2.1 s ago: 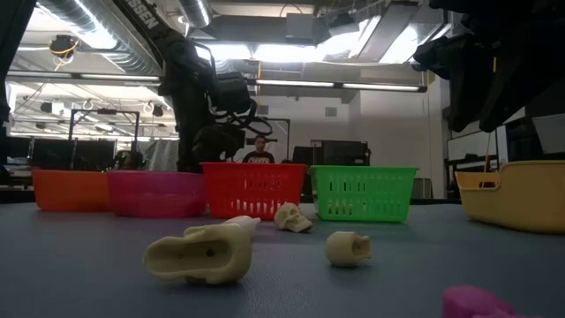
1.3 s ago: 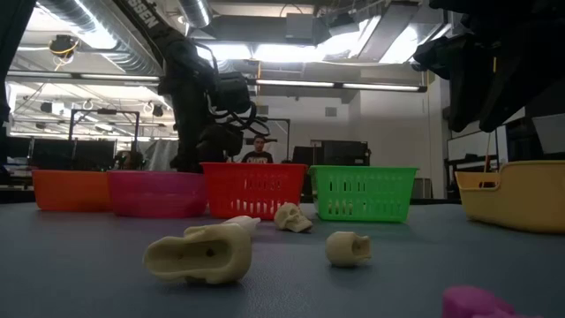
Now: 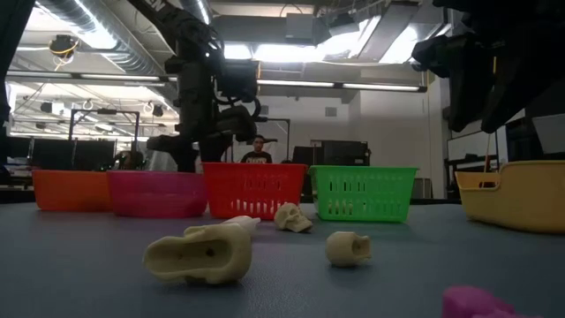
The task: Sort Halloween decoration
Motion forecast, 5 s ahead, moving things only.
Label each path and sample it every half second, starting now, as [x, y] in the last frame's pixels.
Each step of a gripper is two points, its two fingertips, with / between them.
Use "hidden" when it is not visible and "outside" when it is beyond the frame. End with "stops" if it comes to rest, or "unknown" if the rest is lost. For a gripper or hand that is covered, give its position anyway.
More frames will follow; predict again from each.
small pinkish figurine: hidden hidden hidden hidden hidden hidden hidden hidden [215, 159] [240, 132] [253, 117]
robot's left gripper: [196, 187]/[210, 185] [195, 188]/[210, 186] [192, 196]/[208, 196] [192, 198]/[209, 197] [193, 209]/[210, 209] [195, 210]/[207, 210] [198, 210]/[205, 210] [199, 207]/[204, 206] [203, 178]/[208, 177] [242, 139]/[246, 136] [261, 122]/[263, 119]
robot's right gripper: [486, 111]/[457, 112] [487, 112]/[457, 112] [489, 112]/[457, 111] [489, 112]/[458, 111] [489, 112]/[457, 111] [489, 112]/[457, 111] [489, 112]/[457, 111] [489, 112]/[457, 111] [488, 111]/[457, 111] [475, 108]/[445, 107] [472, 108]/[444, 106]

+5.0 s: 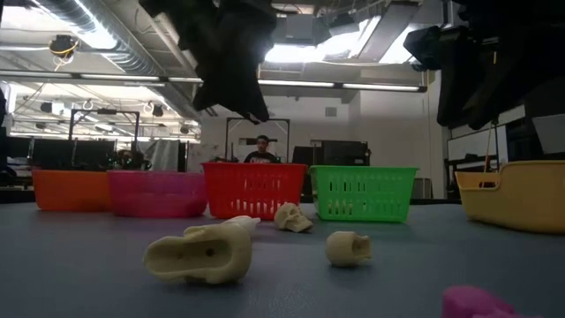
small pinkish figurine: [253, 117] hidden hidden [252, 135] hidden hidden hidden hidden hidden hidden hidden
robot's left gripper: [261, 122]/[263, 119] [258, 118]/[265, 112] [258, 123]/[268, 117] [254, 138]/[263, 134] [233, 160]/[239, 160] [190, 175]/[184, 174] [197, 174]/[189, 174] [191, 191]/[183, 192] [189, 204]/[181, 205] stops
robot's right gripper: [472, 108]/[444, 106] [469, 108]/[441, 106] [463, 108]/[437, 105] [457, 111]/[432, 108] stops

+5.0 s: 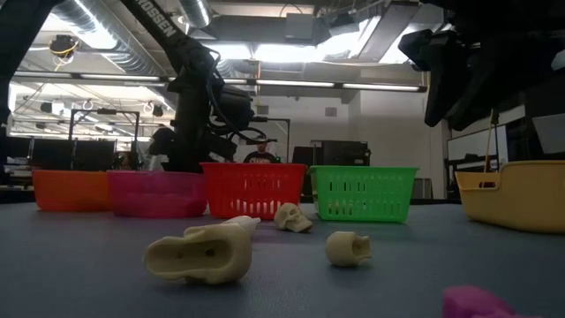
small beige skull: [348, 249] [348, 249] [348, 249] [348, 249] [348, 249] [348, 249] [348, 249] [348, 249] [344, 250] [341, 250] [316, 253]
small pinkish figurine: hidden hidden hidden [185, 154] [179, 150] [169, 143] hidden hidden hidden hidden hidden
robot's left gripper: [186, 204]/[182, 205] [187, 204]/[183, 205] [192, 195]/[187, 195] [186, 168]/[181, 168] [173, 158]/[167, 156] [164, 153]/[156, 151] [180, 153]/[169, 152] [186, 152]/[176, 152] [199, 149]/[190, 149] stops
robot's right gripper: [455, 110]/[431, 108] [455, 110]/[431, 108] [455, 110]/[431, 108] [454, 109]/[430, 107] [451, 107]/[427, 105] [451, 107]/[427, 105] [418, 67]/[396, 70] outside [378, 111]/[332, 120] [357, 219]/[319, 206] [343, 207]/[309, 196]

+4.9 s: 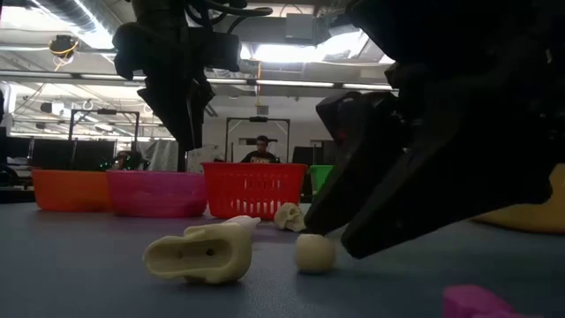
small beige skull: [315, 253] [317, 254] [317, 254] [319, 254] [320, 254] [317, 254] [306, 183] [321, 146] [345, 123] [356, 170] [357, 208]
robot's right gripper: [343, 208]/[309, 196] [312, 149]/[281, 149] [310, 135]/[275, 135] [317, 227]/[282, 208] [321, 233]/[285, 213] [316, 230]/[295, 219] [316, 204]/[299, 197] outside/[338, 5] [355, 83]/[351, 79] [353, 106]/[345, 99] [357, 108]/[345, 99]

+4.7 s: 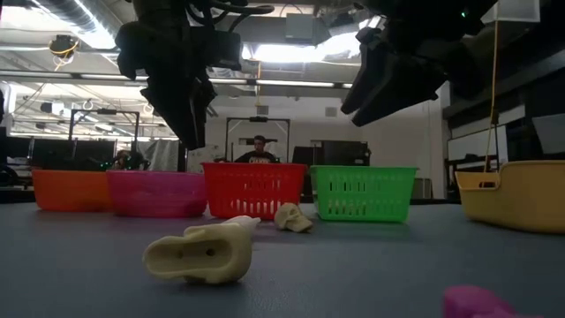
robot's left gripper: [202, 148]/[194, 148] [219, 142]/[212, 141] [269, 90]/[262, 76] [259, 67]/[243, 45] [267, 163]/[258, 170] [265, 205]/[265, 223] [242, 224]/[242, 241] [243, 236]/[242, 248] [242, 239]/[240, 248] [244, 238]/[244, 246] [249, 236]/[248, 244]

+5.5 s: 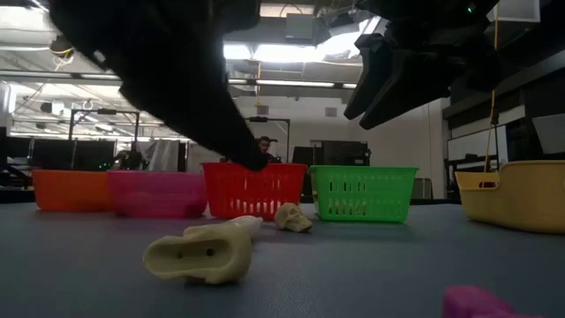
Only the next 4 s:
white ghost figurine: [242, 229] [242, 229] [242, 229] [244, 228] [248, 227] [251, 225] [266, 222] hidden hidden
robot's left gripper: [258, 172]/[259, 171] [242, 219]/[240, 223] [244, 219]/[242, 224] [251, 238]/[250, 249] [248, 243]/[247, 250] [248, 245]/[248, 248] [263, 236]/[263, 238] [290, 179]/[292, 178] [297, 118]/[300, 117]

